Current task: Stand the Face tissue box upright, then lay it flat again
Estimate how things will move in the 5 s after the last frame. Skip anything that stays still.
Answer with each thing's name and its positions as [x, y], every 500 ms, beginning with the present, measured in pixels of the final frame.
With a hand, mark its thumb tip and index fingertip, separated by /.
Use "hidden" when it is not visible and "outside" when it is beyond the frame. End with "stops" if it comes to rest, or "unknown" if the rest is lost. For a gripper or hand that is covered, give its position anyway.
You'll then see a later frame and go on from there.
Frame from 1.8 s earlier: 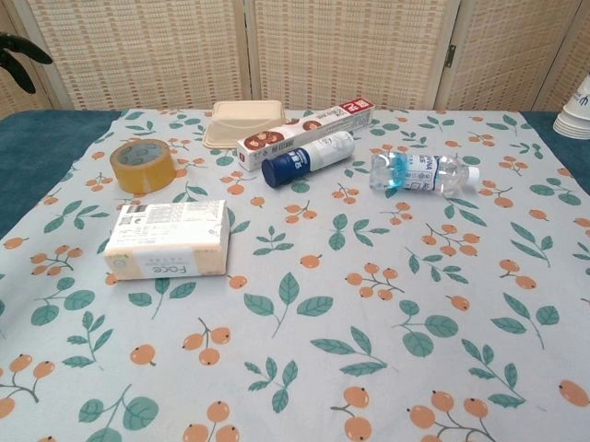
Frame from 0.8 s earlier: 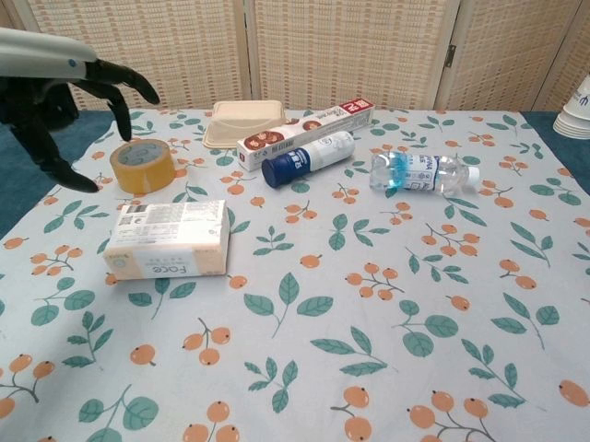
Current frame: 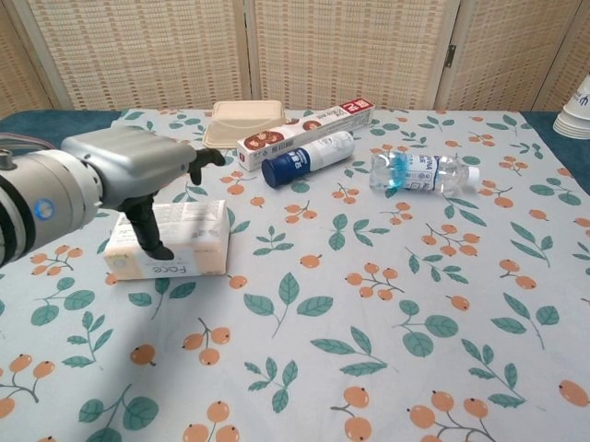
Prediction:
peach and white Face tissue pack: [169, 240] [169, 240] [169, 240] [170, 240] [177, 230] [205, 192] [202, 141] [132, 129] [134, 163] [152, 180] [146, 194]
left robot hand: [171, 257]/[223, 163] [194, 259]/[240, 170] [206, 261]/[247, 176] [200, 263]/[237, 184] [200, 254]/[232, 181] [225, 210]/[238, 140] [219, 143]/[200, 78] [143, 122]/[107, 70] [143, 155]/[109, 107] [162, 173]/[129, 127] [155, 188]/[122, 141]

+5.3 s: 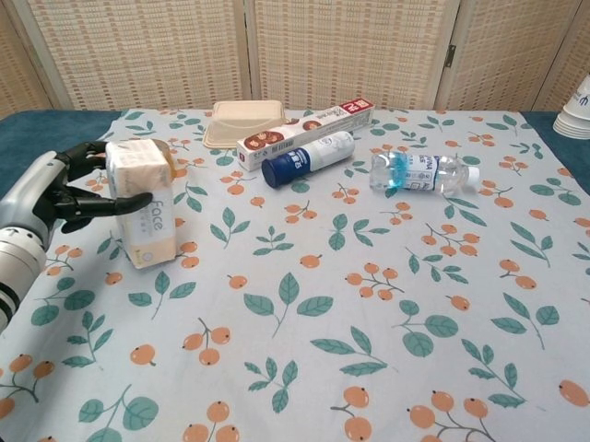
peach and white Face tissue pack: [143, 202] [135, 207] [130, 207] stops
left robot hand: [151, 197]/[118, 149] [149, 216]/[110, 147] [123, 199]/[83, 124] outside outside [18, 150]/[81, 56] [62, 202]/[152, 119] [100, 202]/[168, 123] [121, 197]/[170, 120] [124, 192]/[166, 115] [119, 196]/[157, 122]

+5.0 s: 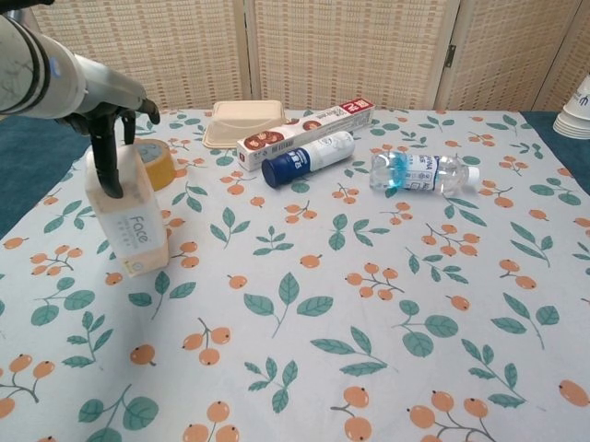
peach and white Face tissue pack: [127, 209] [127, 211] [135, 197] [179, 136] [191, 115] [171, 143] [174, 190] [183, 215] [184, 229] [180, 238] [172, 245]
left robot hand: [119, 196]/[157, 122] [105, 214]/[146, 142] [116, 197]/[148, 140] [155, 144]/[163, 81] [164, 134]/[151, 67] [146, 171]/[125, 104] [151, 217]/[130, 155] [160, 241]/[141, 179] [158, 258]/[139, 184] [149, 262]/[130, 176] [116, 227]/[100, 135]

